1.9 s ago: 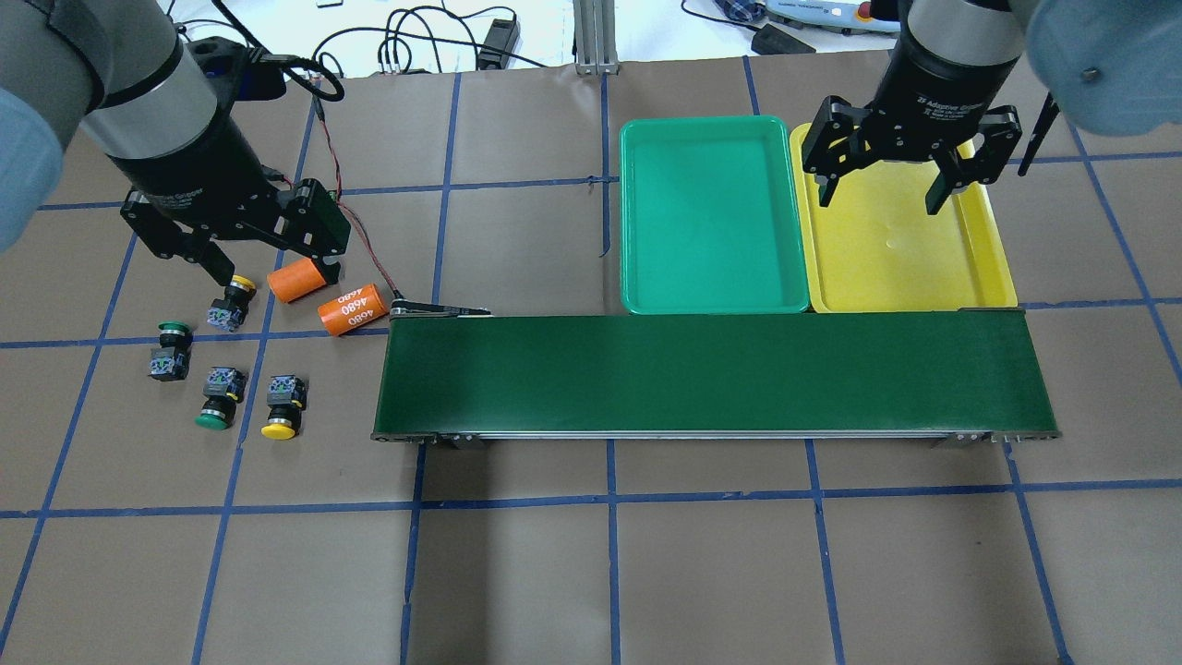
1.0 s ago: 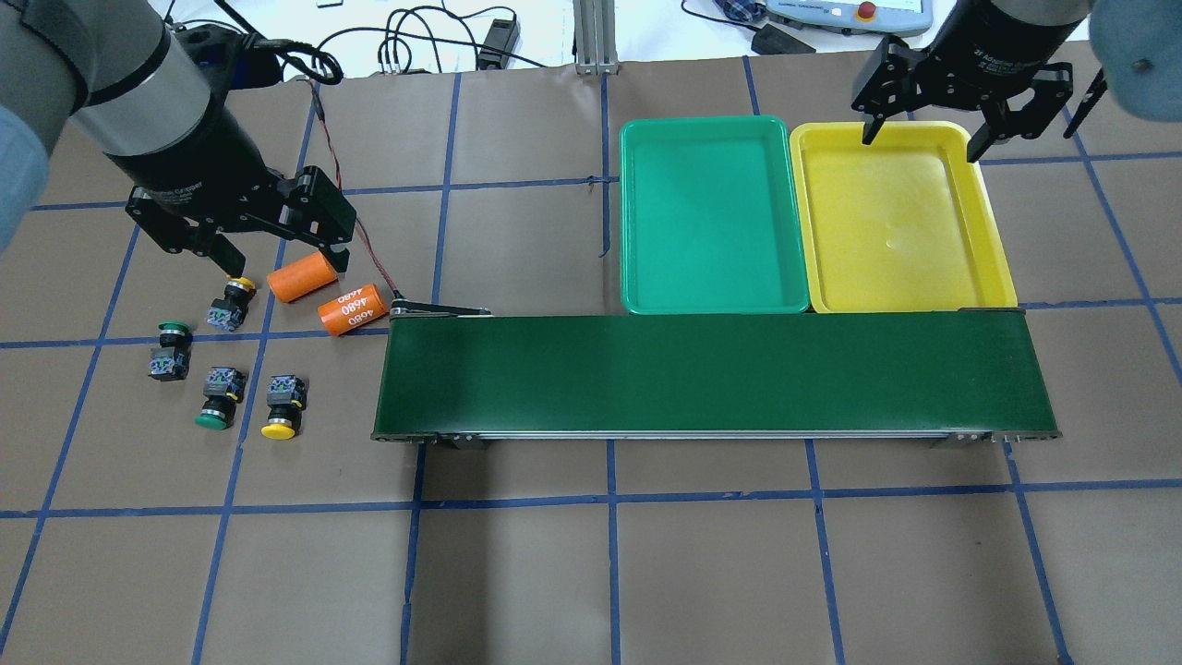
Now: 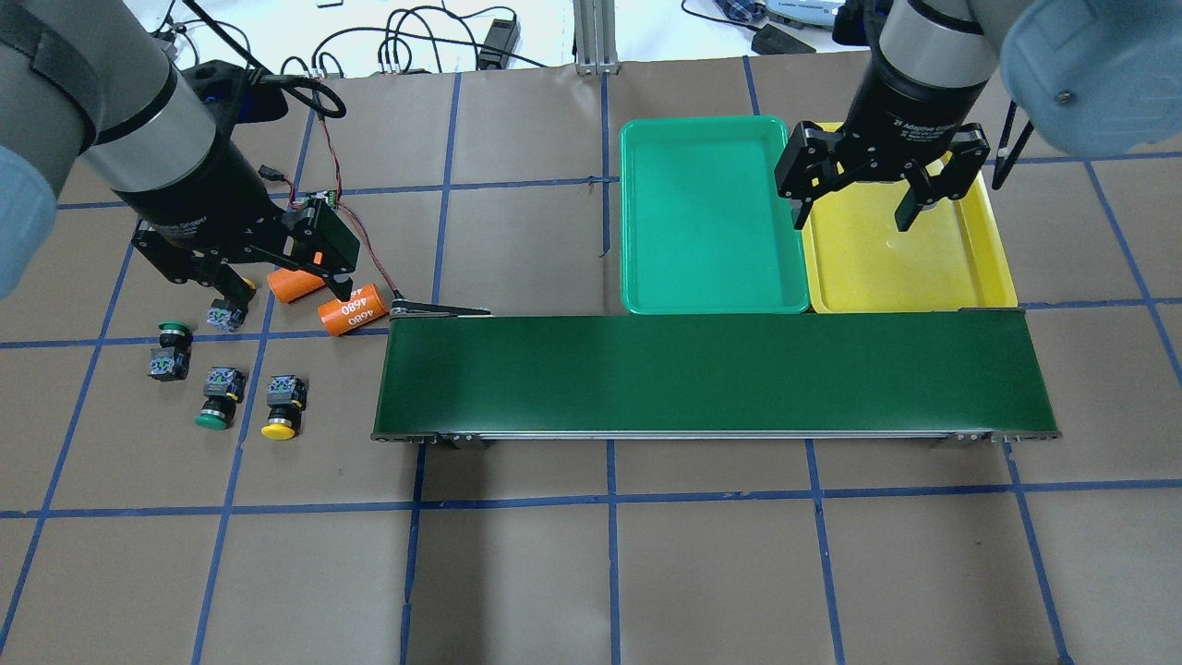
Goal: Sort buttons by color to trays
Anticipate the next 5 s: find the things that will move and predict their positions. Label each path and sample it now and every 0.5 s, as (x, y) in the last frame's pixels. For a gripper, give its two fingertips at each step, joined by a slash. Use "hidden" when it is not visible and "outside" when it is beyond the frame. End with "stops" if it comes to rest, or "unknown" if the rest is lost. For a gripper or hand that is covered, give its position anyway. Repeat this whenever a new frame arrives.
robot's left gripper: (251, 299)/(345, 293) (238, 273)/(329, 263) (185, 256)/(267, 234) (221, 244)/(289, 220) (249, 257)/(311, 235) (258, 262)/(319, 241) (266, 271)/(326, 251) (269, 277)/(328, 257) (271, 283)/(330, 263) (277, 290)/(333, 271) (277, 274)/(333, 256)
robot's right gripper: (800, 222)/(895, 224) (795, 208)/(888, 211) (787, 211)/(879, 214) (773, 213)/(863, 220) (773, 214)/(862, 220) (774, 216)/(863, 221) (772, 220)/(860, 225) stops

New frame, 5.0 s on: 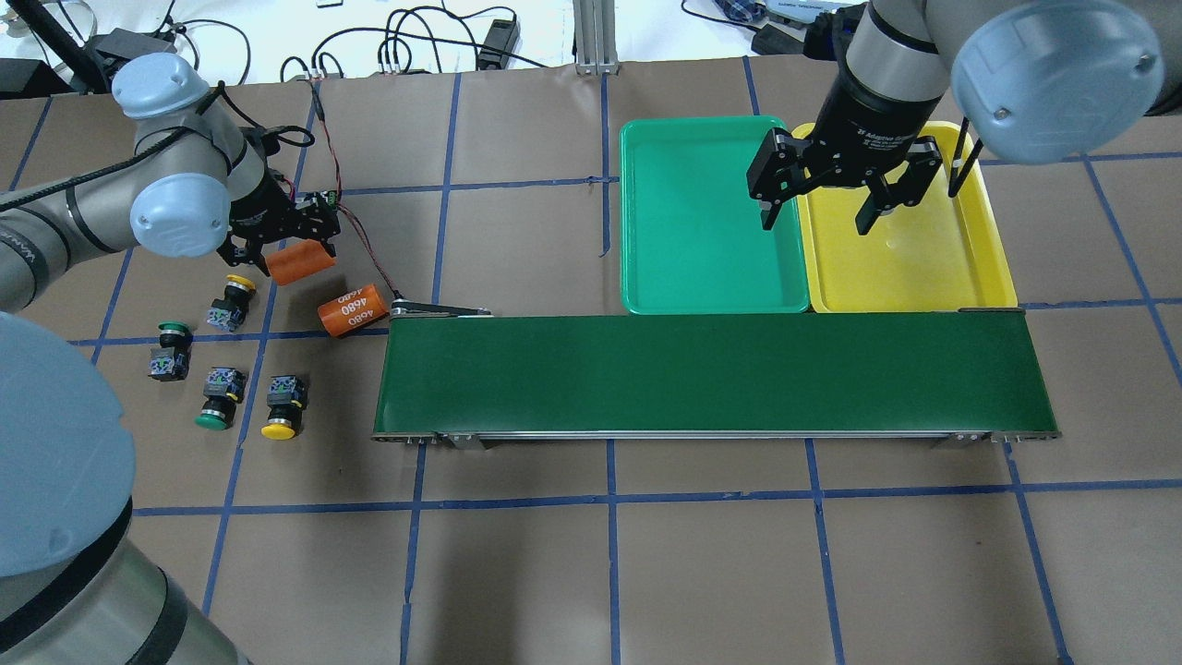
plain orange cylinder: (299, 260) (357, 251) (405, 314) (409, 343) (416, 356) (426, 355) (445, 353) (460, 353) (476, 353) (492, 353) (507, 353)
robot's left gripper: (277, 273)/(333, 255) (335, 255)/(398, 245) (375, 324)/(441, 319) (378, 358)/(444, 355) (381, 359)/(448, 357) (374, 343)/(446, 342) (319, 269)/(395, 260) (275, 264)/(345, 242) (300, 280)/(363, 257) (311, 297)/(372, 276) (319, 304)/(379, 284)

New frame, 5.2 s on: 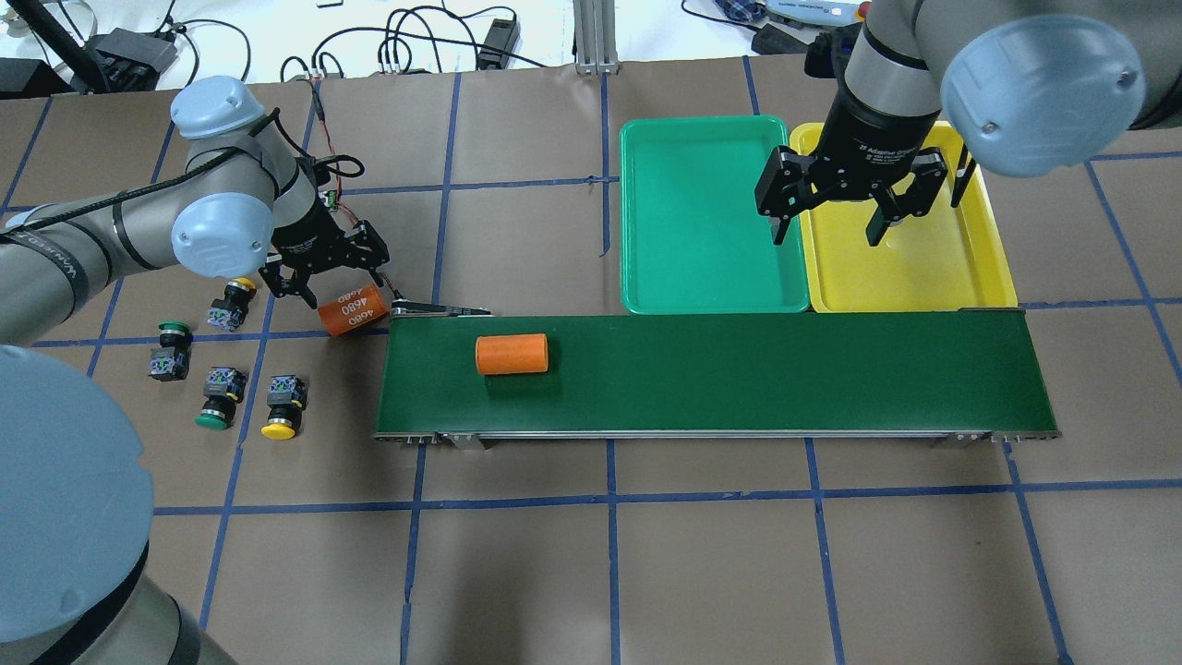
plain orange cylinder: (512, 353) (527, 353) (544, 355) (560, 363) (575, 365) (591, 364) (607, 364) (624, 364) (640, 364) (657, 364) (675, 364)
orange cylinder marked 4680: (351, 310) (351, 310) (354, 310) (348, 302) (346, 283) (363, 285) (392, 310) (421, 336) (438, 347) (450, 355) (466, 358)
robot's left gripper: (319, 306)/(380, 285) (320, 308)/(381, 288) (323, 313)/(383, 293) (323, 314)/(379, 296) (307, 279)/(367, 263) (353, 282)/(418, 274) (394, 311)/(460, 313) (400, 329)/(463, 334) (396, 337)/(464, 344) (361, 294)/(436, 302) (236, 245)/(313, 251)

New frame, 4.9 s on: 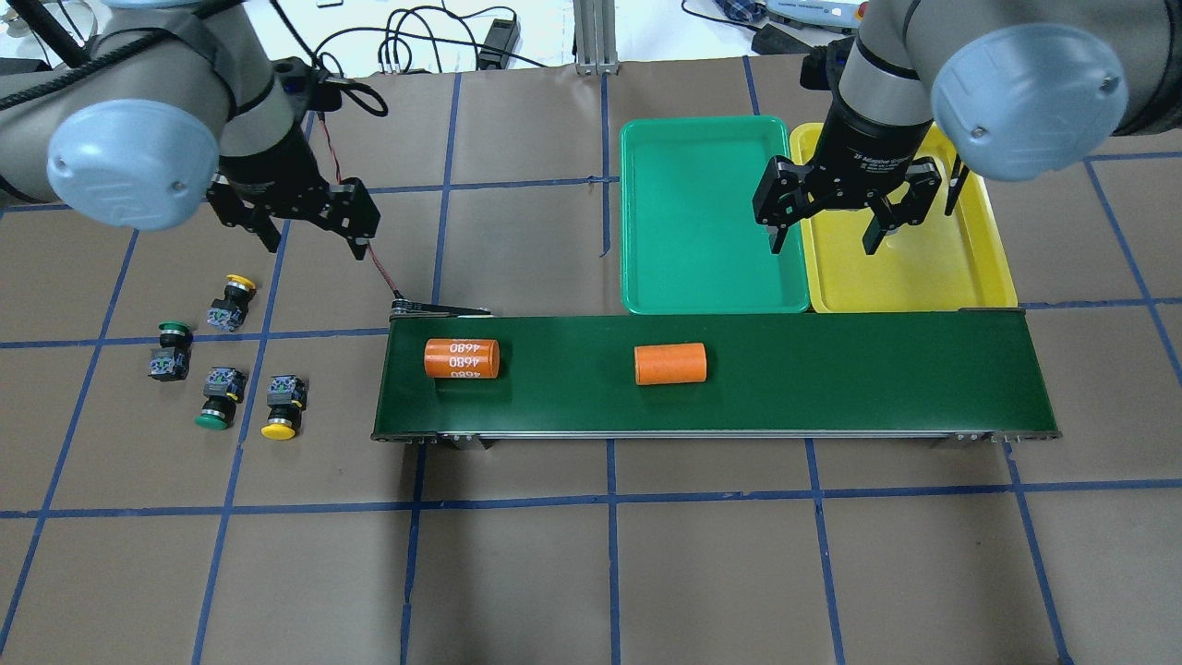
plain orange cylinder: (670, 364) (688, 364) (704, 362) (721, 362) (738, 362) (755, 362) (772, 362) (789, 362) (805, 362) (822, 362) (841, 362)
orange cylinder marked 4680: (462, 358) (479, 358) (494, 358) (511, 358) (527, 358) (543, 358) (559, 358) (575, 358) (592, 358) (610, 358) (628, 358)
yellow push button: (231, 303) (231, 303) (231, 303) (229, 298) (227, 293) (222, 281) (296, 308) (371, 336) (419, 352) (434, 361) (448, 367)
robot's left gripper: (276, 249)/(355, 255) (166, 250)/(236, 258) (168, 277)/(226, 290) (199, 299)/(250, 311) (218, 306)/(245, 313) (218, 287)/(242, 293) (280, 274)/(309, 274) (365, 340)/(396, 337) (413, 356)/(444, 354) (418, 369)/(449, 367) (397, 360)/(458, 357)

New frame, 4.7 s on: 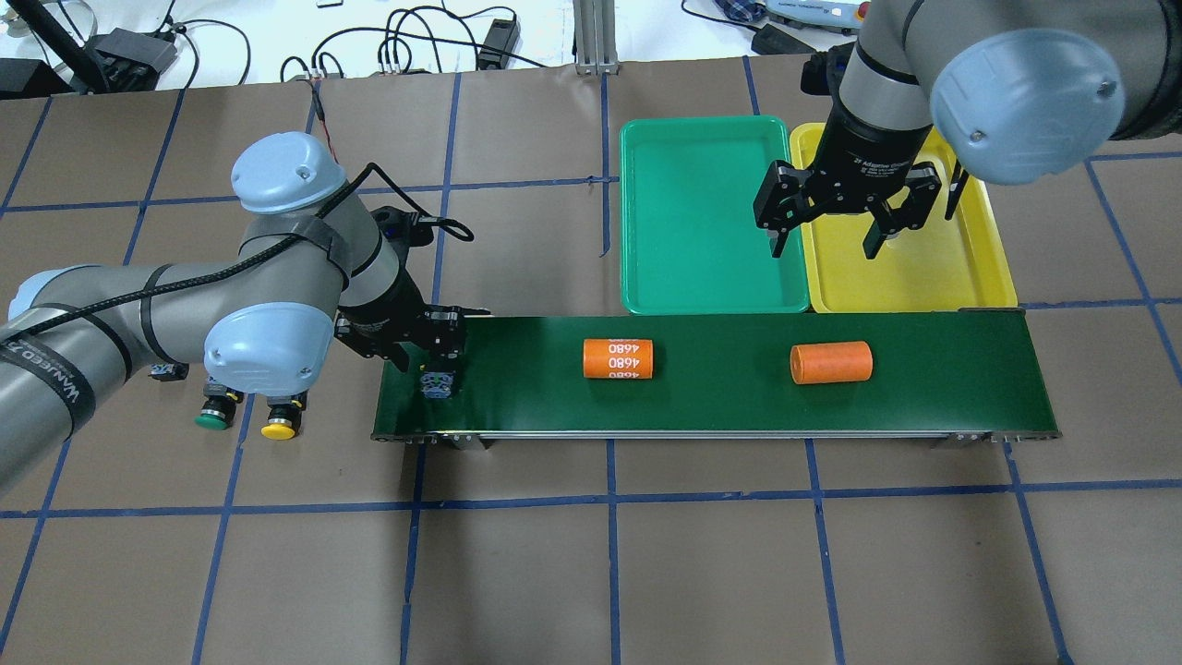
plain orange cylinder: (831, 362) (850, 362) (868, 362) (885, 362) (903, 362) (921, 360) (940, 360) (959, 360) (978, 360) (996, 359) (1015, 358)
orange cylinder marked 4680: (619, 358) (636, 358) (653, 358) (669, 358) (687, 358) (705, 358) (724, 358) (742, 358) (760, 358) (778, 358) (796, 358)
yellow push button: (440, 368) (455, 366) (472, 366) (488, 366) (506, 366) (522, 366) (541, 366) (559, 365) (577, 364) (594, 364) (612, 364)
yellow push button: (283, 406) (283, 406) (283, 406) (283, 406) (283, 406) (283, 406) (280, 399) (275, 349) (314, 311) (382, 321) (402, 343)
robot's left gripper: (412, 368)/(451, 367) (379, 345)/(448, 340) (274, 331)/(344, 329) (241, 368)/(311, 367) (245, 395)/(312, 390) (259, 410)/(323, 400) (279, 405)/(308, 401) (261, 357)/(290, 354) (311, 296)/(343, 294) (380, 321)/(411, 321) (401, 343)/(431, 342)
robot's right gripper: (778, 250)/(864, 252) (778, 250)/(864, 252) (778, 250)/(864, 252) (778, 253)/(864, 254) (778, 256)/(863, 258) (778, 258)/(863, 260) (781, 257)/(866, 259) (779, 246)/(864, 250) (784, 239)/(870, 242) (801, 237)/(889, 241) (809, 242)/(896, 247)

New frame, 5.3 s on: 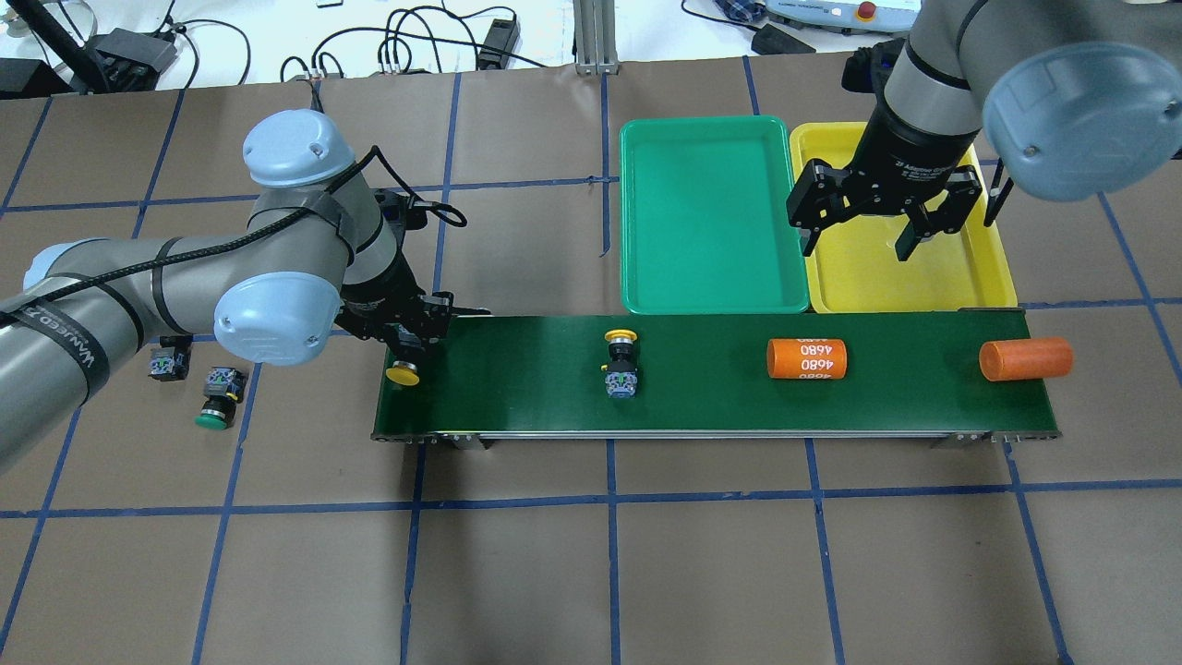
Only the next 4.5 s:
plain orange cylinder: (1027, 358) (1058, 364) (1089, 368) (1123, 369) stops
orange cylinder marked 4680: (807, 358) (825, 358) (843, 358) (861, 358) (879, 358) (897, 357) (915, 356) (932, 355) (949, 355) (967, 354)
yellow push button: (622, 364) (639, 364) (656, 364) (675, 364) (692, 364) (708, 364) (726, 364) (742, 364) (759, 364) (776, 363)
yellow push button: (406, 353) (426, 354) (445, 355) (462, 355) (480, 355) (496, 355) (512, 355) (528, 355) (544, 355) (562, 355)
green push button: (220, 397) (220, 397) (220, 397) (220, 397) (220, 397) (220, 397) (218, 393) (208, 368) (260, 326) (347, 321)
robot's left gripper: (402, 351)/(433, 351) (373, 332)/(442, 330) (280, 301)/(352, 291) (188, 328)/(257, 321) (181, 357)/(248, 358) (192, 371)/(253, 377) (213, 378)/(249, 382) (208, 353)/(235, 356) (246, 297)/(276, 297) (355, 295)/(385, 292)
robot's right gripper: (808, 250)/(896, 255) (806, 283)/(891, 290) (830, 285)/(914, 296) (830, 285)/(913, 297) (813, 294)/(893, 306) (801, 293)/(878, 304) (783, 294)/(858, 302) (785, 315)/(859, 325) (787, 332)/(858, 342) (791, 330)/(863, 342)

